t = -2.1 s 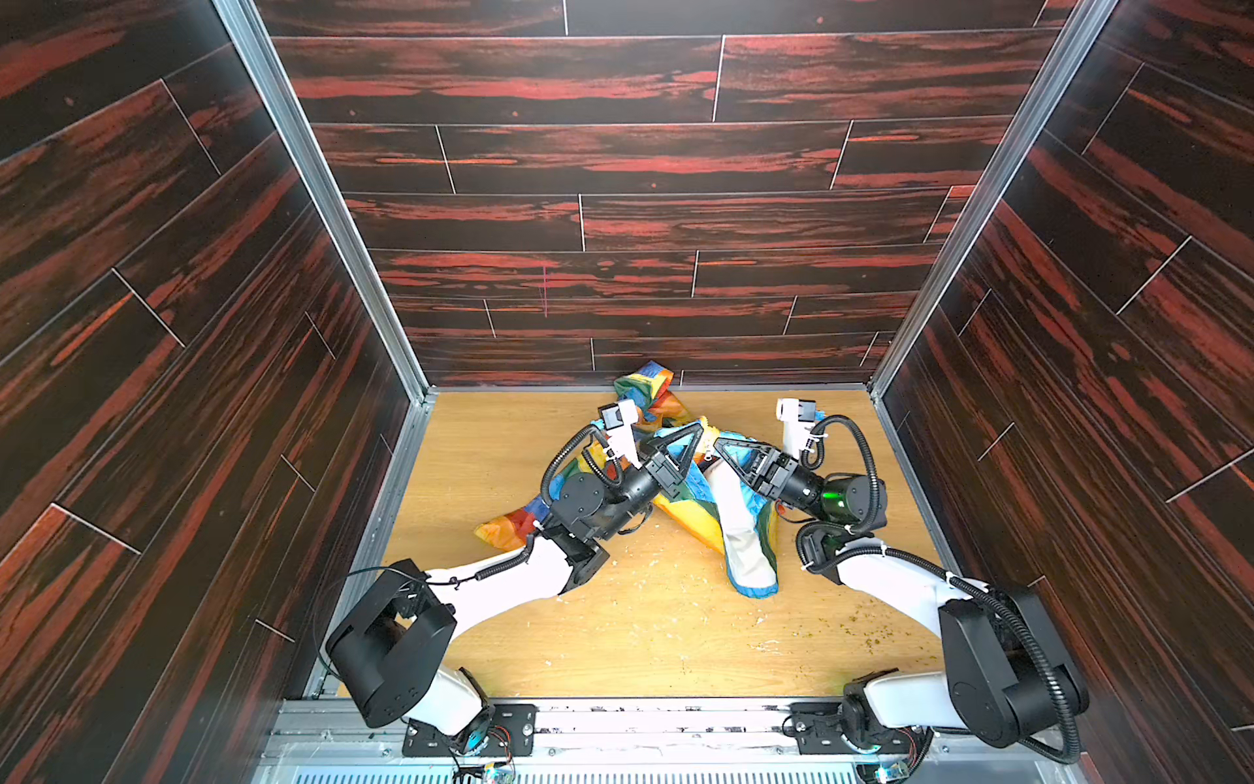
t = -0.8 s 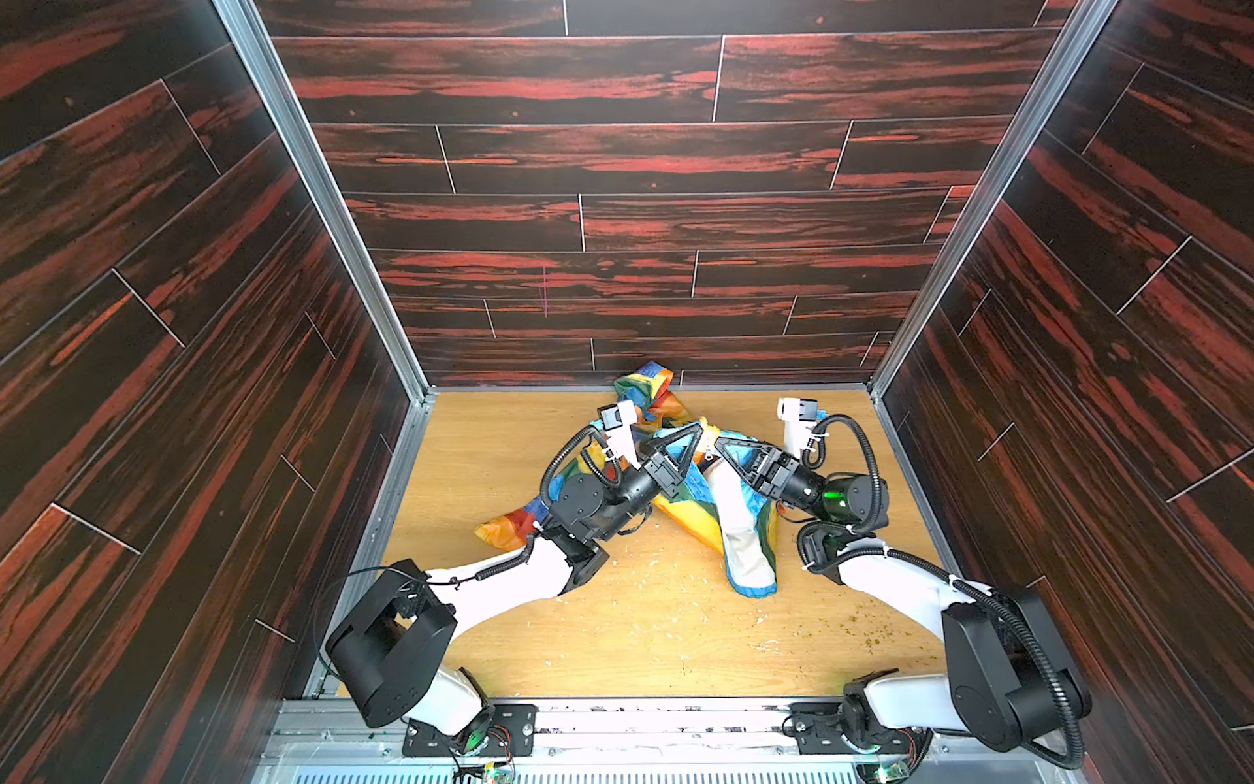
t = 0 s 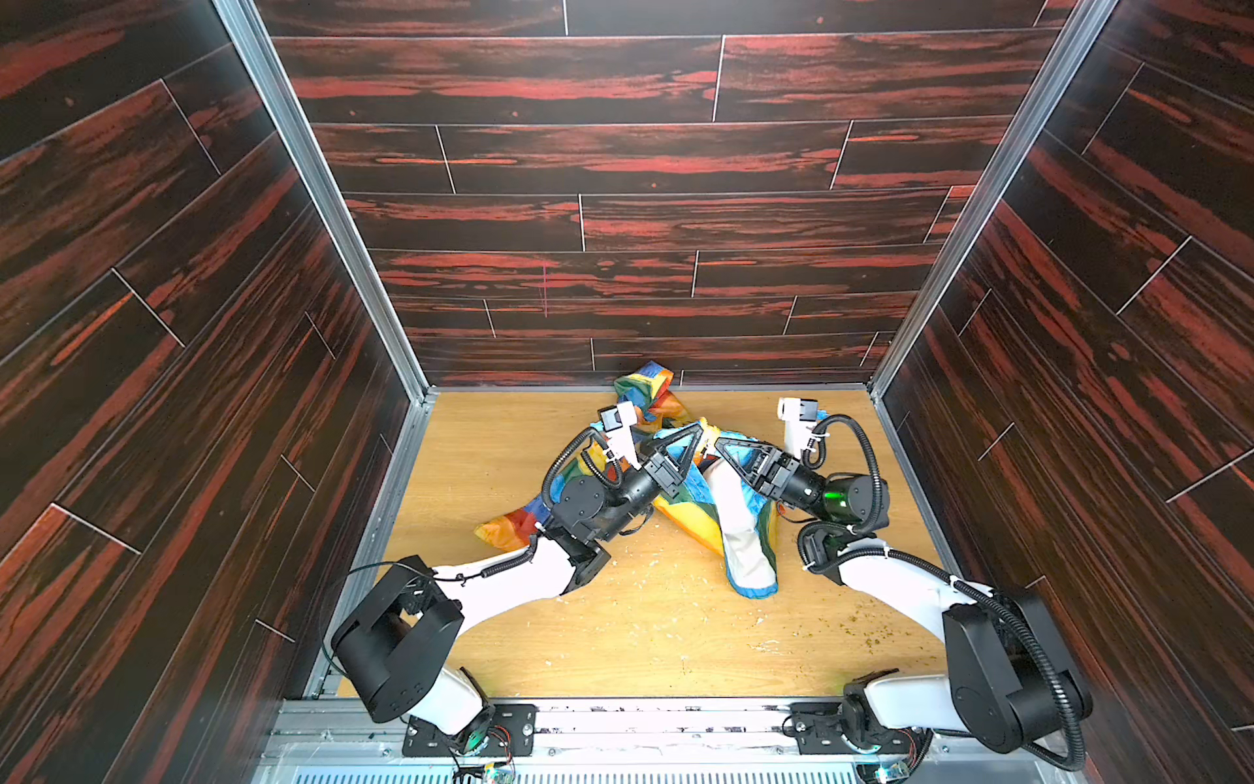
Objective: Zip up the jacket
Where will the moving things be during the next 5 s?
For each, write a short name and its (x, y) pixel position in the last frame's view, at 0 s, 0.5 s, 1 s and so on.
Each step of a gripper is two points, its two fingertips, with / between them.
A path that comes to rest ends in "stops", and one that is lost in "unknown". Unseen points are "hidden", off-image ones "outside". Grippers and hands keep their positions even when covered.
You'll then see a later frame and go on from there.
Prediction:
rainbow striped jacket: (660, 478) (660, 478) (660, 478) (660, 480) (660, 480) (660, 482) (660, 483) (661, 488) (662, 498) stops
robot's left gripper: (701, 428)/(702, 429) (700, 428)/(701, 428) (700, 428)/(701, 428) (701, 432)/(702, 432) (701, 434)/(702, 434) (698, 432)/(698, 432) (699, 436)/(700, 436) (701, 449)/(701, 448) (697, 472)/(697, 472) (681, 476)/(682, 475) (673, 491)/(674, 491)
robot's right gripper: (716, 442)/(715, 442) (716, 442)/(715, 442) (716, 442)/(715, 442) (716, 441)/(716, 441) (716, 436)/(715, 436) (712, 427)/(712, 427) (714, 429)/(714, 429) (713, 444)/(712, 444) (716, 454)/(715, 456) (717, 487)/(718, 495) (733, 498)/(740, 501)

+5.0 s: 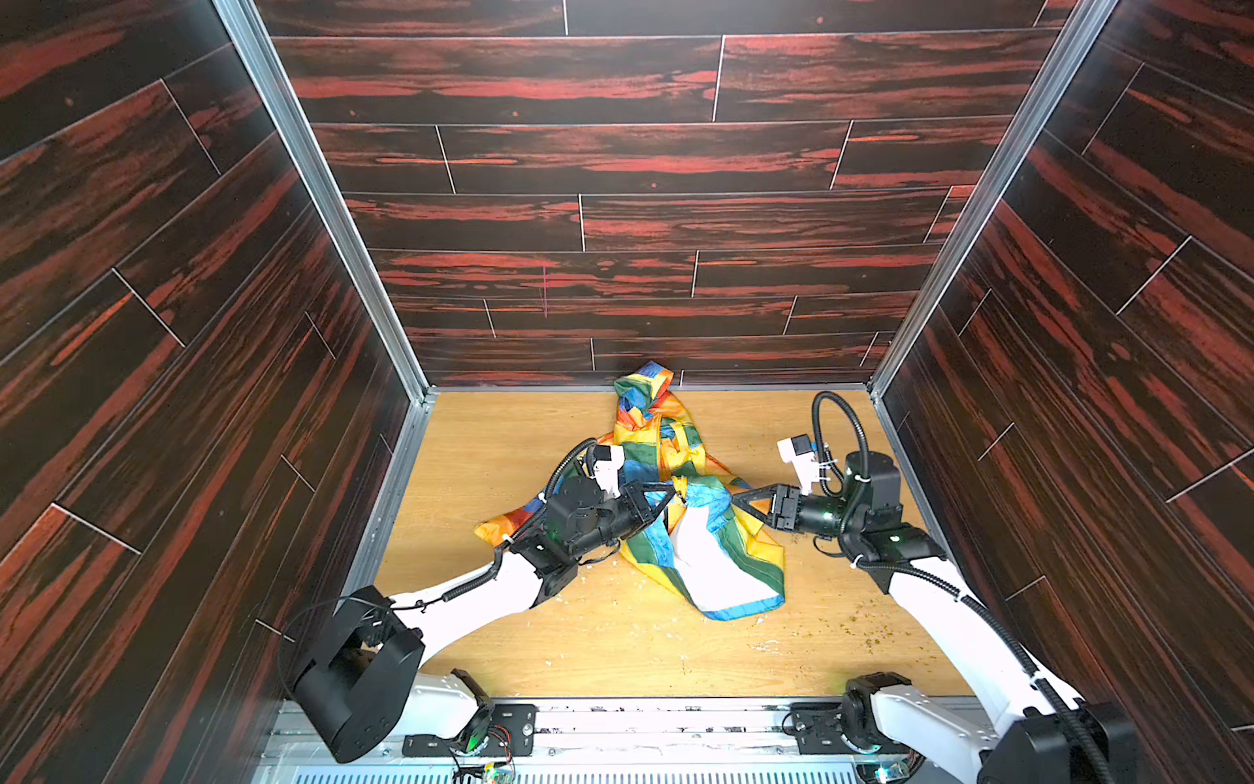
robot's right gripper: (733, 498)/(740, 501) (720, 496)/(729, 495) (686, 504)/(695, 500) (673, 511)/(685, 504) (670, 520)/(679, 514) (668, 521)/(679, 515) (666, 522)/(675, 516) stops

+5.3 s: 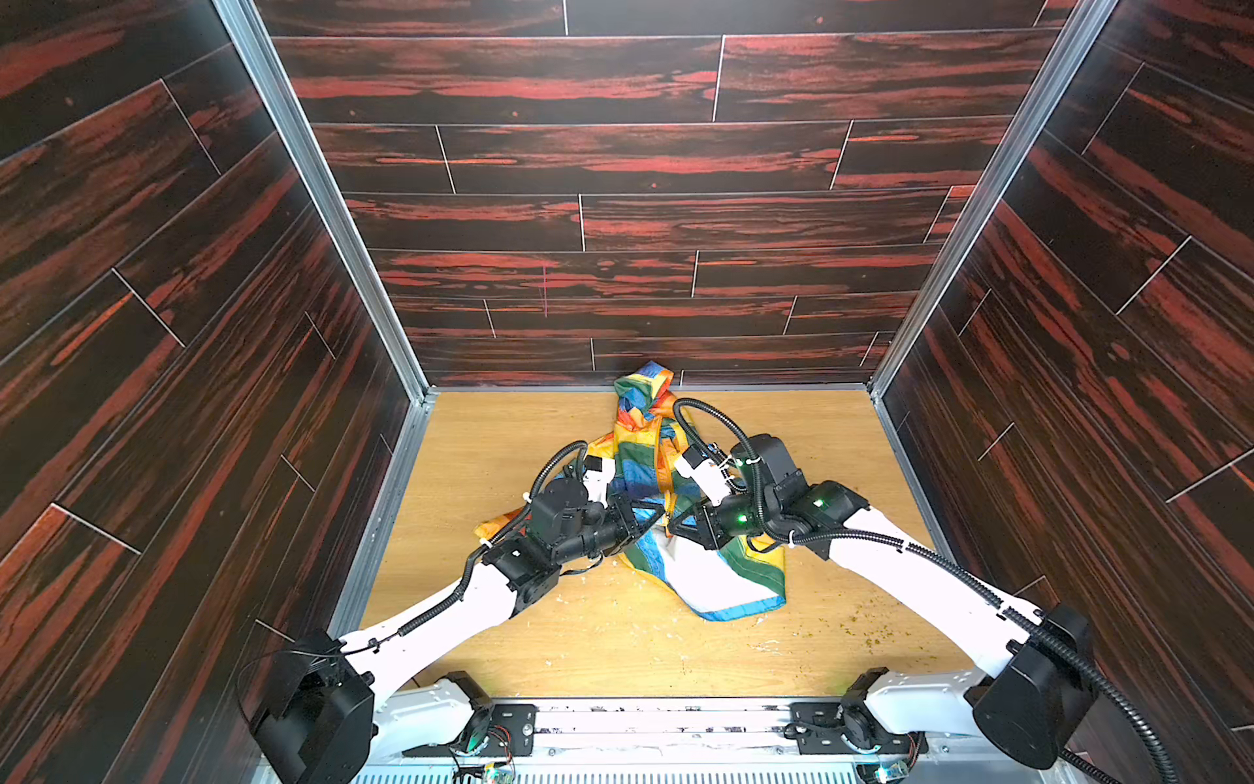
robot's right gripper: (669, 528)/(673, 525) (674, 523)/(675, 523) (674, 523)/(678, 520) (677, 524)/(690, 518) (677, 522)/(691, 522) (678, 524)/(689, 532) (682, 515)/(690, 524) (686, 511)/(692, 520) (685, 514)/(693, 524) (686, 504)/(692, 515) (682, 501)/(688, 512)

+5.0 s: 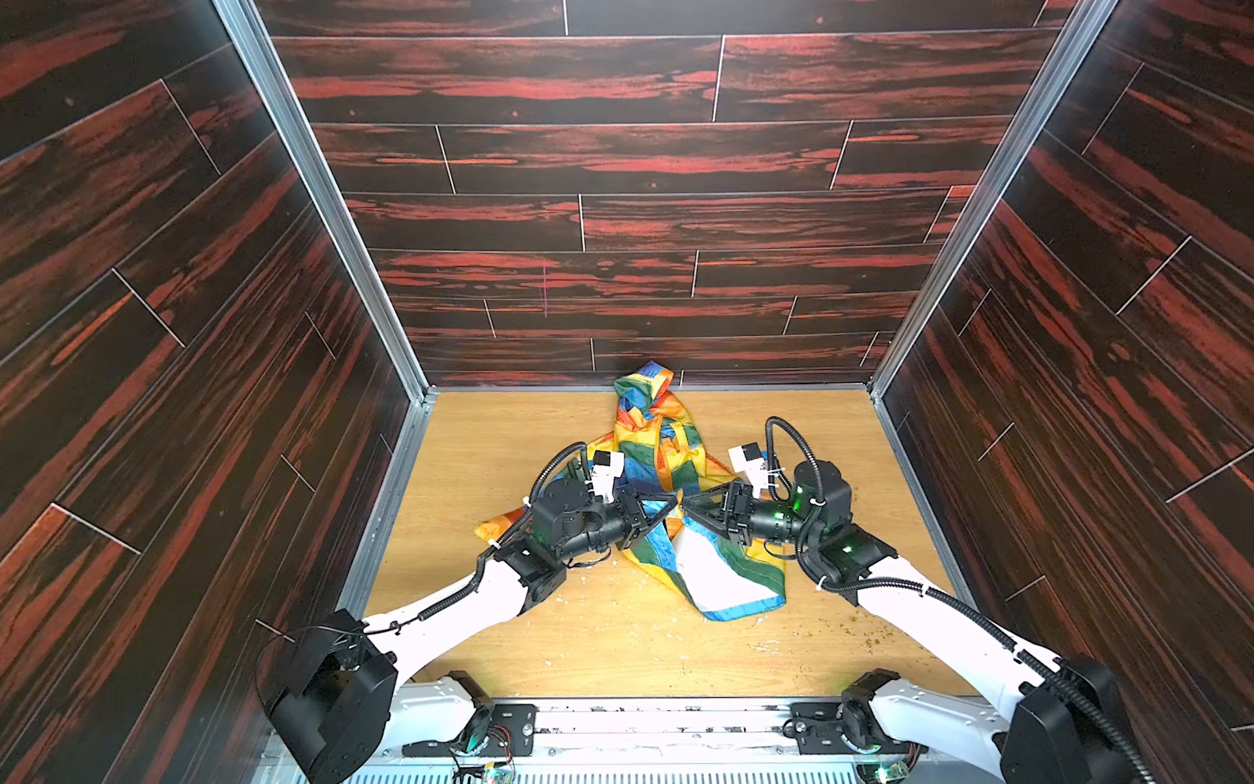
robot's left gripper: (676, 503)/(677, 502) (677, 503)/(678, 502) (677, 501)/(677, 500) (677, 501)/(677, 500) (677, 501)/(677, 500) (677, 505)/(678, 504) (678, 508)/(679, 507) (675, 514)/(682, 503) (652, 526)/(664, 504) (678, 538)/(691, 515) (682, 519)/(689, 501)

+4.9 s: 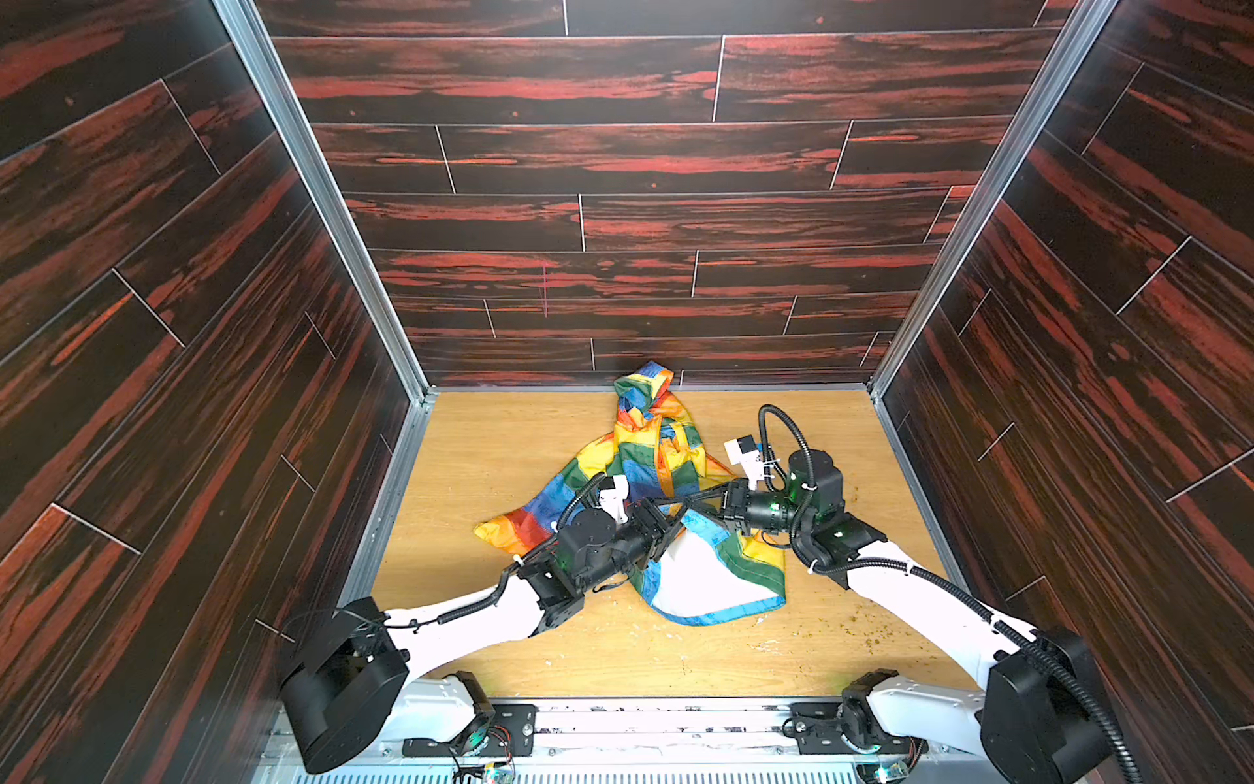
robot's left gripper: (681, 520)/(690, 501) (677, 513)/(681, 503) (663, 527)/(664, 525) (607, 569)/(608, 567) (618, 580)/(620, 577) (611, 581)/(613, 578) (589, 573)/(591, 570) (577, 472)/(579, 470) (580, 417)/(583, 415) (558, 516)/(561, 514) (552, 524)/(556, 523)
robot's right gripper: (684, 501)/(684, 501) (685, 503)/(685, 503) (692, 495)/(699, 502) (687, 465)/(707, 475) (670, 433)/(691, 442) (671, 430)/(688, 435) (698, 439)/(699, 439) (780, 474)/(780, 475) (746, 536)/(747, 536) (788, 524)/(792, 532) (791, 483)/(803, 496)

